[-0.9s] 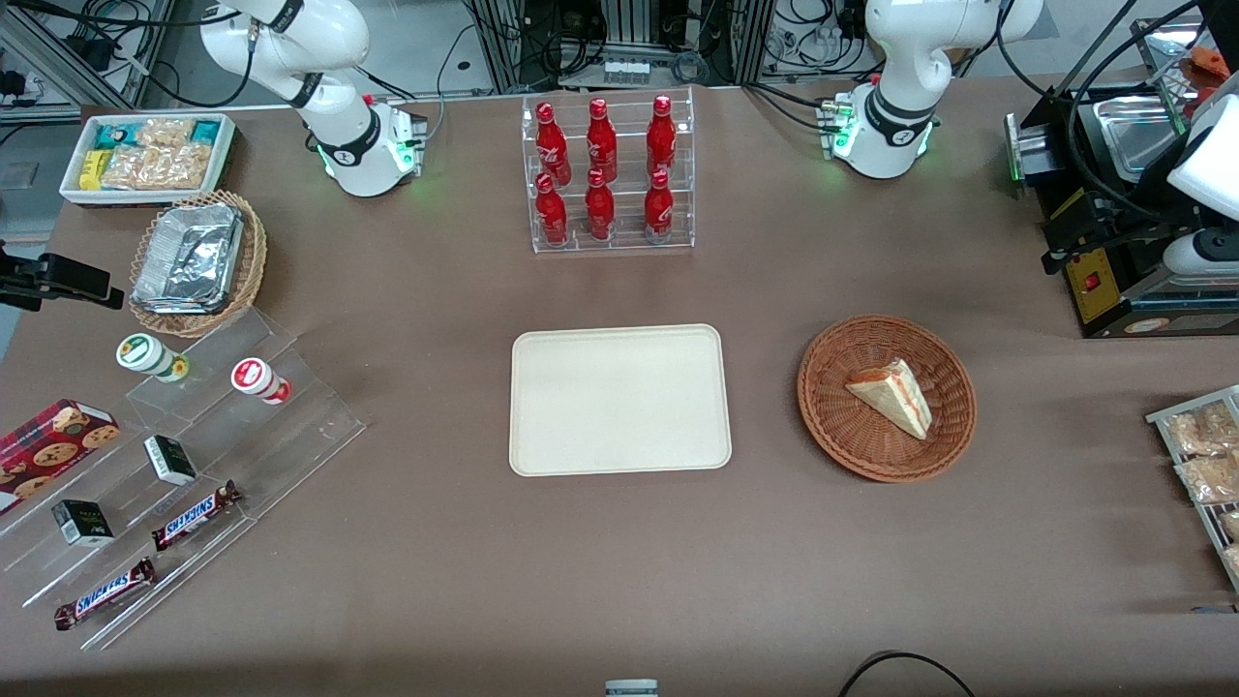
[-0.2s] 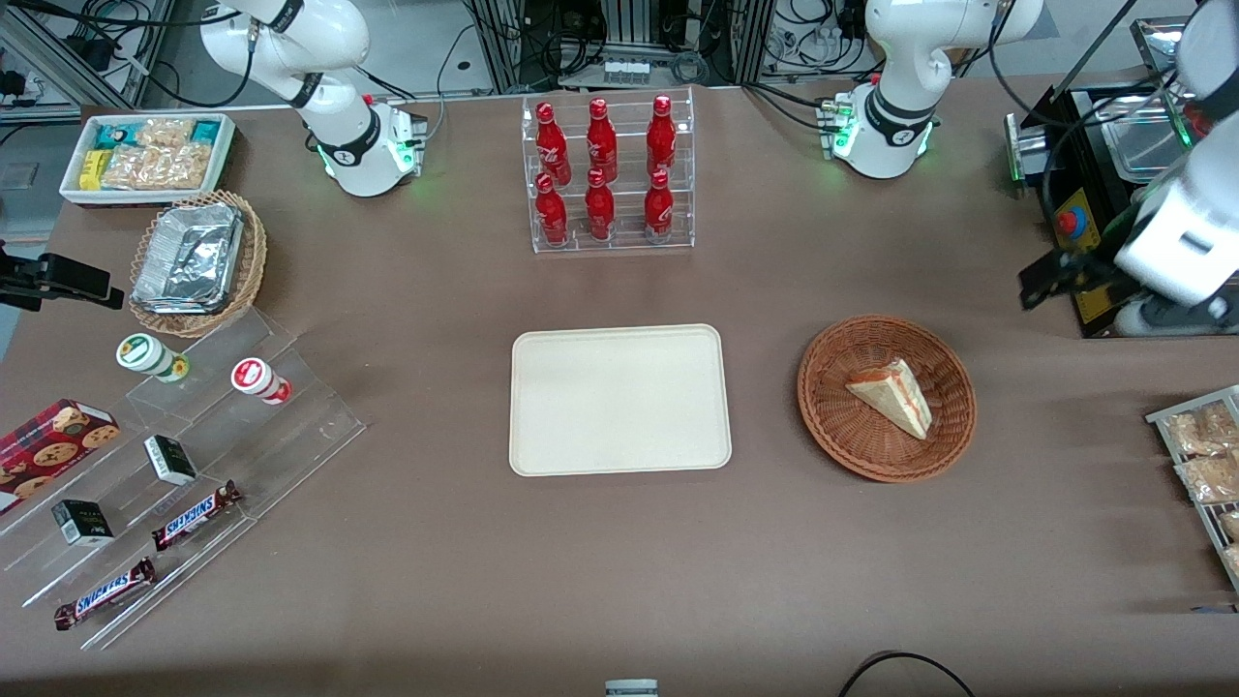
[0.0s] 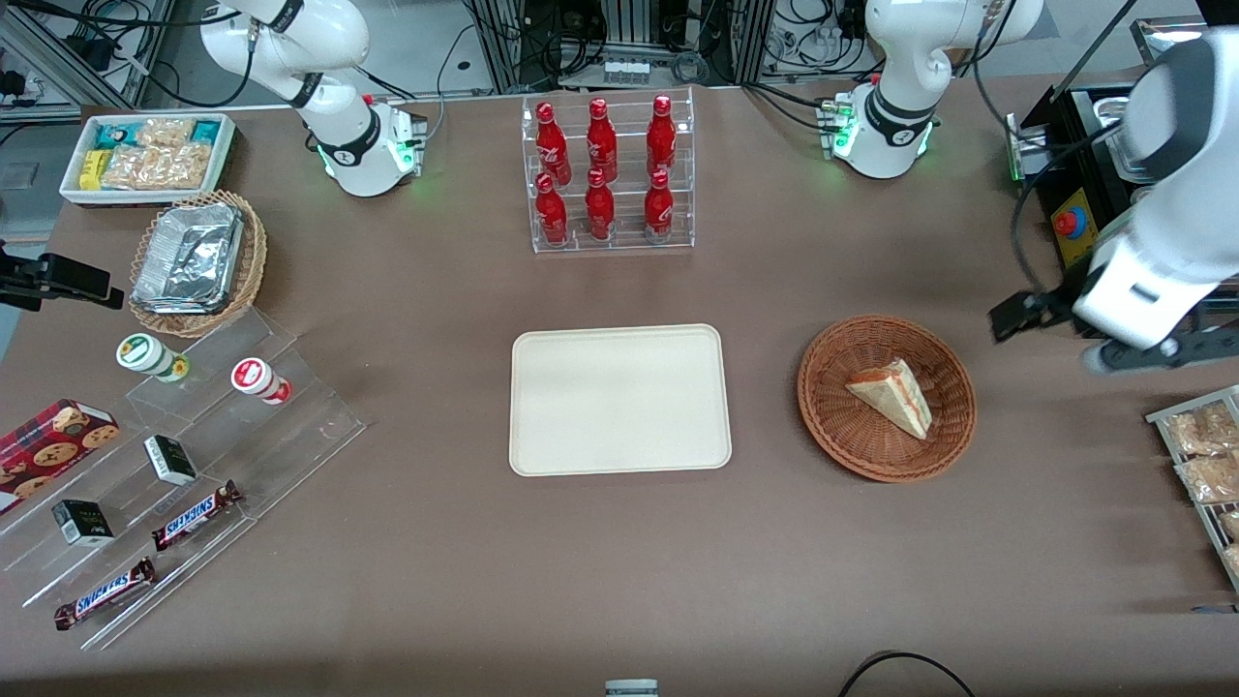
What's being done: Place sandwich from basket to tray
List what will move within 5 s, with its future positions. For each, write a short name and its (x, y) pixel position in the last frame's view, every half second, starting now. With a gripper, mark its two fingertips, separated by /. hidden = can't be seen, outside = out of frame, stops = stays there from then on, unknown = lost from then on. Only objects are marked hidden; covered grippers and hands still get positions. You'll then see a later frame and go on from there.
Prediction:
triangular sandwich: (892, 395) (892, 395) (892, 395) (892, 395) (892, 395) (895, 401) (863, 403) (742, 407) (653, 395) (622, 391) (618, 391)
gripper: (999, 335)/(1072, 325) (923, 387)/(971, 355) (905, 390)/(937, 351) (889, 393)/(918, 356) (880, 400)/(907, 364) (890, 394)/(901, 380) (859, 385)/(868, 378) (716, 376)/(727, 374) (631, 366)/(641, 366) (625, 370)/(635, 370) (618, 373)/(628, 374)

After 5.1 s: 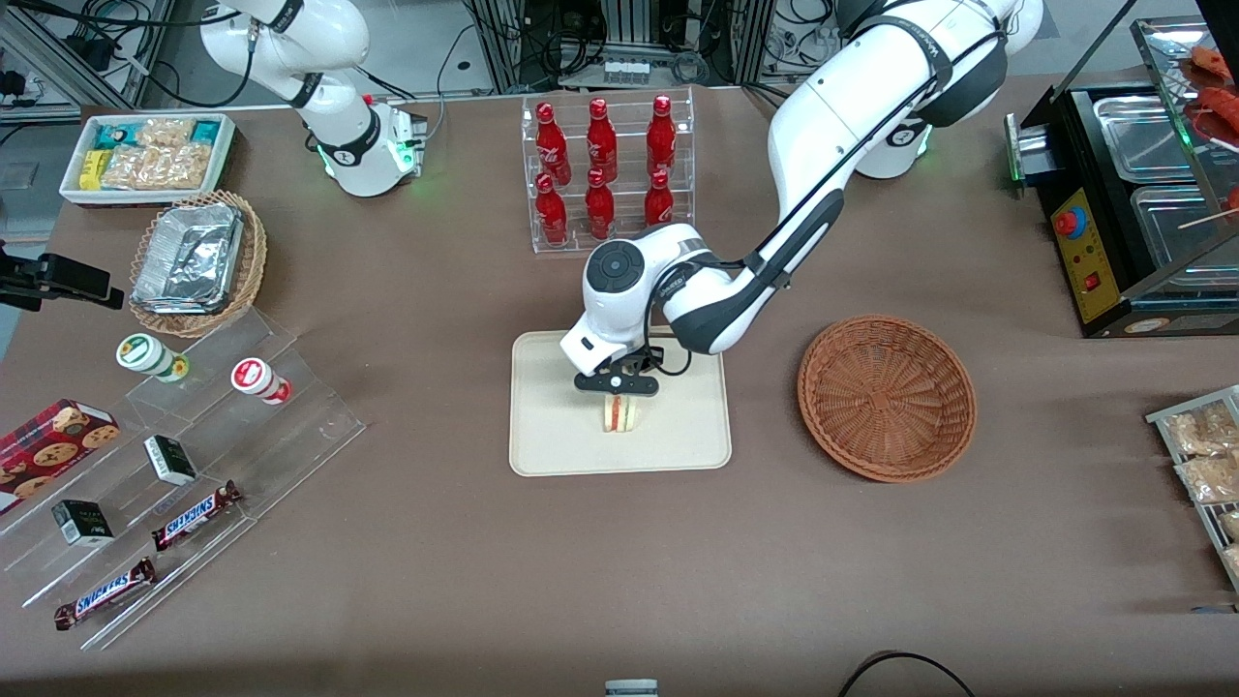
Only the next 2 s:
gripper: (617, 374)/(628, 375) (600, 378)/(646, 379) (677, 383)/(740, 367) (846, 360)/(920, 346) (956, 314)/(1035, 312)

